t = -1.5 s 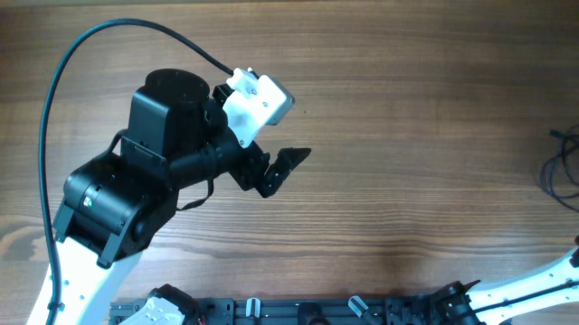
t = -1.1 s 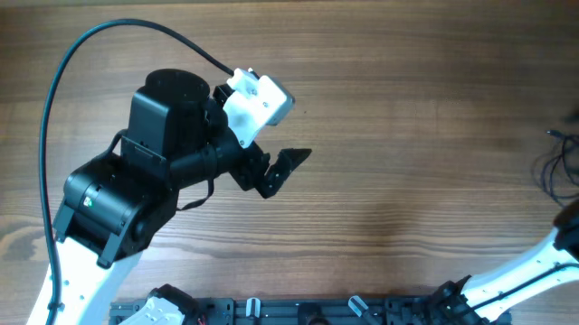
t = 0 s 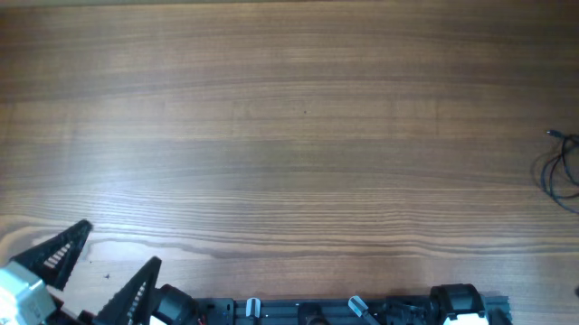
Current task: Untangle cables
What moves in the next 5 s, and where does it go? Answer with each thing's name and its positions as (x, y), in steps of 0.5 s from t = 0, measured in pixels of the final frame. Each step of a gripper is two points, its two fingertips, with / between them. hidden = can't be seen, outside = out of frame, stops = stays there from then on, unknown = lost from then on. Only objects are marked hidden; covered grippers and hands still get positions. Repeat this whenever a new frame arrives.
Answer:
robot's left gripper: (93, 220)/(158, 254) (93, 226)/(158, 259) (94, 226)/(158, 259) (93, 226)/(158, 259) (96, 229)/(160, 261) (96, 229)/(160, 261) (87, 229)/(152, 262) (62, 304)/(127, 319) (148, 143)/(202, 157) (134, 159)/(184, 161) (153, 174)/(199, 170)
robot's right gripper: (498, 307)/outside outside outside (405, 183)/(463, 150) (404, 168)/(448, 165) (404, 177)/(445, 179) (417, 171)/(460, 174) stops

